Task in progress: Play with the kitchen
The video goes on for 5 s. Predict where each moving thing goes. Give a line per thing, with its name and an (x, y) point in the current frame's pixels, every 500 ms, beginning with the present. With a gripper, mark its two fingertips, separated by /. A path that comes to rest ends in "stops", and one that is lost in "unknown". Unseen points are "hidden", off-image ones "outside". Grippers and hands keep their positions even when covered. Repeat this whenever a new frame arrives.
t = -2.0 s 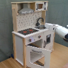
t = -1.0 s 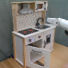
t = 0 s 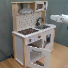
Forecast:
gripper: (51, 16)/(55, 16) (51, 15)/(56, 14) (50, 14)/(55, 13) (49, 13)/(53, 12) (47, 12)/(51, 12) (45, 11)/(49, 11) (43, 10)/(47, 9) (41, 9)/(45, 9) (40, 9)/(44, 8) (39, 10)/(42, 9) (37, 9)/(41, 9)

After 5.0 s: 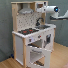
white toy microwave door: (41, 6) (41, 6) (41, 6) (41, 6) (42, 6) (43, 7) (43, 7) (44, 7) (44, 7) (44, 7) (42, 6)
gripper: (37, 9)/(41, 9) (36, 9)/(40, 8) (37, 8)/(37, 8) (38, 8)/(38, 8) (39, 8)/(39, 8) (40, 8)/(40, 8) (41, 8)/(41, 8) (43, 9)/(43, 9) (41, 9)/(44, 8) (40, 10)/(43, 10) (39, 13)/(42, 13)

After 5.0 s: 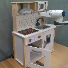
gripper: (39, 13)/(42, 13) (39, 17)/(42, 16) (39, 22)/(42, 21) (40, 26)/(43, 24) (41, 30)/(44, 28) (43, 34)/(46, 32) (45, 37)/(48, 35) (47, 41)/(50, 38) (49, 43)/(52, 41) (51, 45)/(54, 42) (52, 46)/(56, 44)

